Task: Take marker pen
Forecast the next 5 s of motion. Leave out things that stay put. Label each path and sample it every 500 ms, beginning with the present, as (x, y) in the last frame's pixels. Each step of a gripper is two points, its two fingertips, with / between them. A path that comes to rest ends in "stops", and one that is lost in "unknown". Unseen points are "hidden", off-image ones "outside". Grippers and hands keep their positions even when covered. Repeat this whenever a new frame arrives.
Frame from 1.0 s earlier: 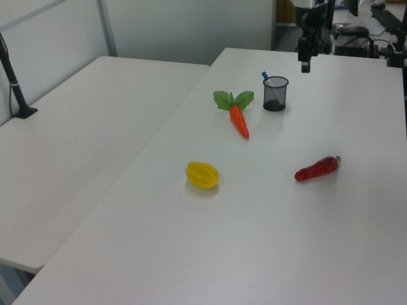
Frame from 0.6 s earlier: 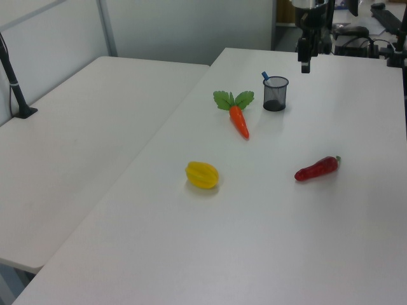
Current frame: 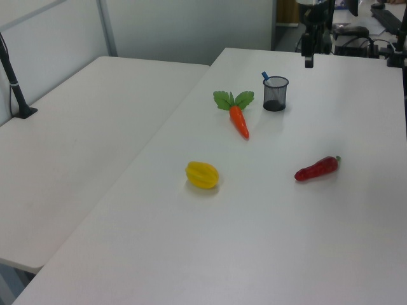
blue and white marker pen: (272, 89) (272, 89) (272, 89) (272, 89) (272, 89) (272, 89) (271, 87) (271, 60) (273, 55) (286, 79) (299, 105)
gripper: (316, 53)/(309, 67) (313, 45)/(303, 58) (293, 49)/(281, 61) (277, 59)/(263, 69) (270, 69)/(259, 77) (266, 74)/(261, 77) (264, 72)/(261, 74) (264, 45)/(261, 46) (265, 32)/(262, 34) (272, 65)/(269, 68) (281, 93)/(280, 96)

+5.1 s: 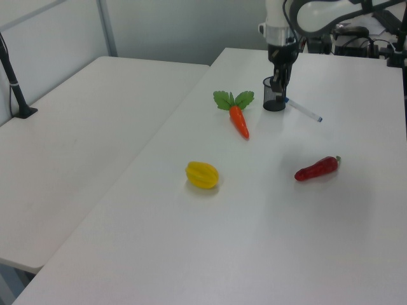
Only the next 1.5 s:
blue and white marker pen: (301, 109) (296, 126) (288, 147) (287, 150)
gripper: (282, 97)/(280, 100) (276, 118)/(274, 121) (276, 114)/(271, 123) (276, 104)/(268, 118)

